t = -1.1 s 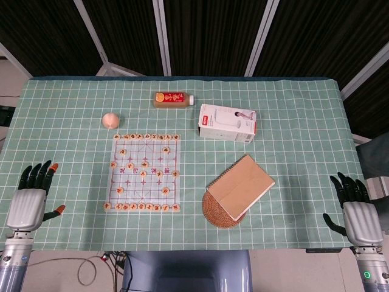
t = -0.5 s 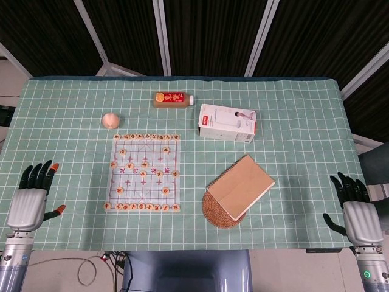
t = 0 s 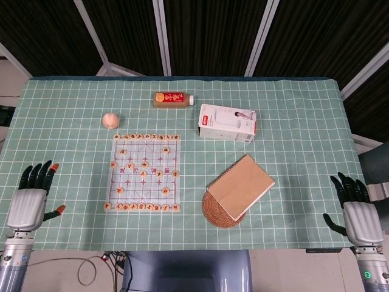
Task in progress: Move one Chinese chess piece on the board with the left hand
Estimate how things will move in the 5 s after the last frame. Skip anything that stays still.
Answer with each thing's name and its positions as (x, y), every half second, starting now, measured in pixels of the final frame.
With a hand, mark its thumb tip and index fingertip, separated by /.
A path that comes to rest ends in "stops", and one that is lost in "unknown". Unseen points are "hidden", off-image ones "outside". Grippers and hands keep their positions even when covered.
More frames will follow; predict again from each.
left robot hand: (64, 206)/(58, 164) (69, 195)/(66, 155) (101, 181)/(103, 163) (120, 176)/(124, 162) (131, 177)/(136, 164) (138, 178)/(142, 167) (141, 179)/(145, 168) stops

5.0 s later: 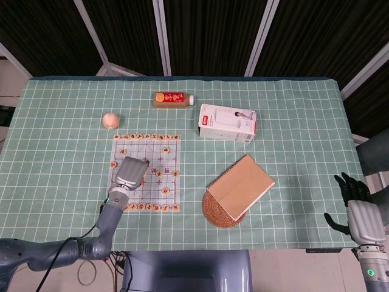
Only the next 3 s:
round wooden chess piece with red character: (143, 173) (145, 164) hidden hidden (144, 164) stops
left robot hand: (142, 177)/(145, 170) (145, 168)/(148, 160) (140, 165)/(142, 158) (142, 166)/(144, 159) (143, 168)/(146, 160) (143, 168)/(147, 155) (142, 167)/(147, 142)

